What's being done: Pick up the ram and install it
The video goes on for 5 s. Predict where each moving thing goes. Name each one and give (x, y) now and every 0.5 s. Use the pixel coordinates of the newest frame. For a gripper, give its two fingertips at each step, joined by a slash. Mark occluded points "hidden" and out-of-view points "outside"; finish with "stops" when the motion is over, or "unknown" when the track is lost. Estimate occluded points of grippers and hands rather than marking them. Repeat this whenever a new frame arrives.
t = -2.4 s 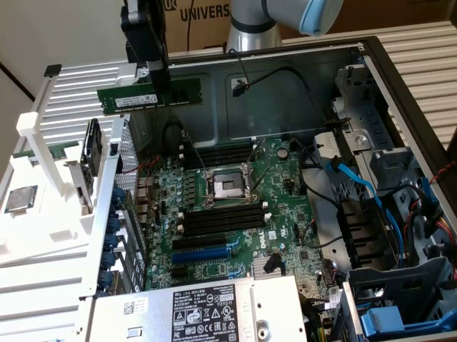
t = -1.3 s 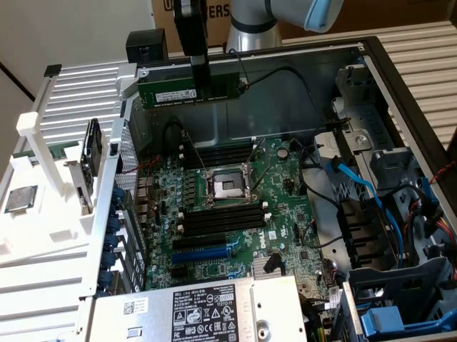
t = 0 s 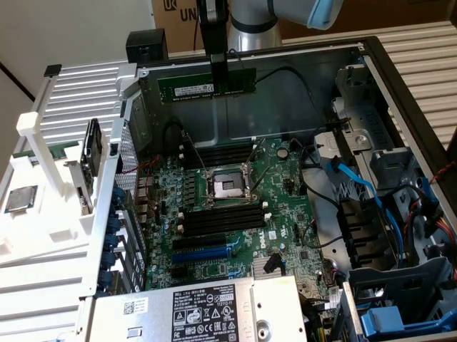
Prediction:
green RAM stick: (207, 85) (208, 91) (209, 98) (210, 104) (210, 109) stops
black robot gripper: (221, 84)/(221, 80) (222, 90)/(221, 86) (222, 96)/(221, 92) (223, 102)/(222, 98) (223, 107)/(222, 103) stops

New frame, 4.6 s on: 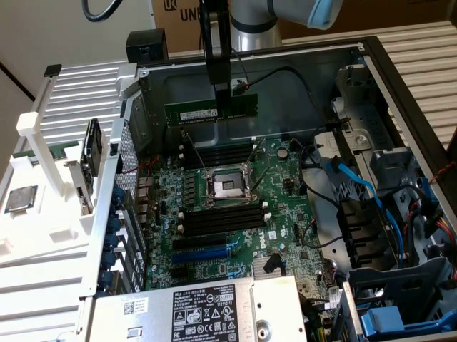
green RAM stick: (211, 110) (212, 112) (212, 115) (213, 119) (214, 123) (214, 123) (214, 123) (214, 124) (215, 127) (215, 129) (216, 132)
black robot gripper: (224, 108)/(223, 104) (224, 110)/(223, 105) (225, 113)/(224, 108) (225, 117)/(225, 113) (226, 121)/(225, 116) (226, 121)/(225, 117) (226, 121)/(225, 117) (226, 122)/(225, 118) (227, 125)/(226, 120) (228, 127)/(227, 123) (228, 130)/(227, 126)

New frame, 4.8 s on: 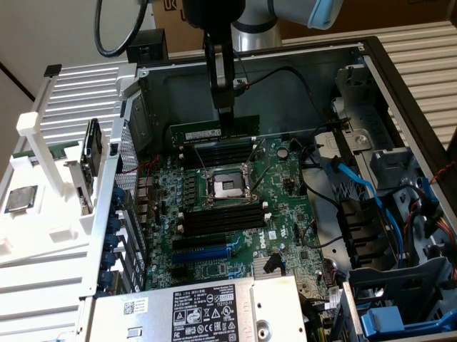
green RAM stick: (216, 131) (216, 134) (217, 137) (218, 143) (219, 151) (220, 159) (221, 163) (221, 165) (222, 167) (222, 170) (223, 175)
black robot gripper: (228, 129)/(227, 125) (228, 132)/(227, 127) (228, 135)/(228, 131) (229, 141)/(228, 137) (230, 149)/(230, 145) (232, 158)/(232, 154) (233, 161)/(232, 157) (233, 164)/(233, 159) (234, 166)/(233, 162) (234, 169)/(233, 165) (235, 173)/(234, 169)

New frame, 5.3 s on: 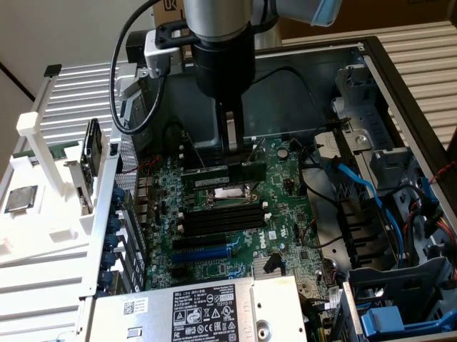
green RAM stick: (224, 177) (225, 185) (225, 192) (226, 198) (226, 202) (226, 204) stops
black robot gripper: (236, 176)/(235, 172) (236, 183)/(236, 179) (237, 190)/(237, 186) (238, 196)/(237, 192) (238, 201)/(238, 196) (238, 203)/(237, 199) stops

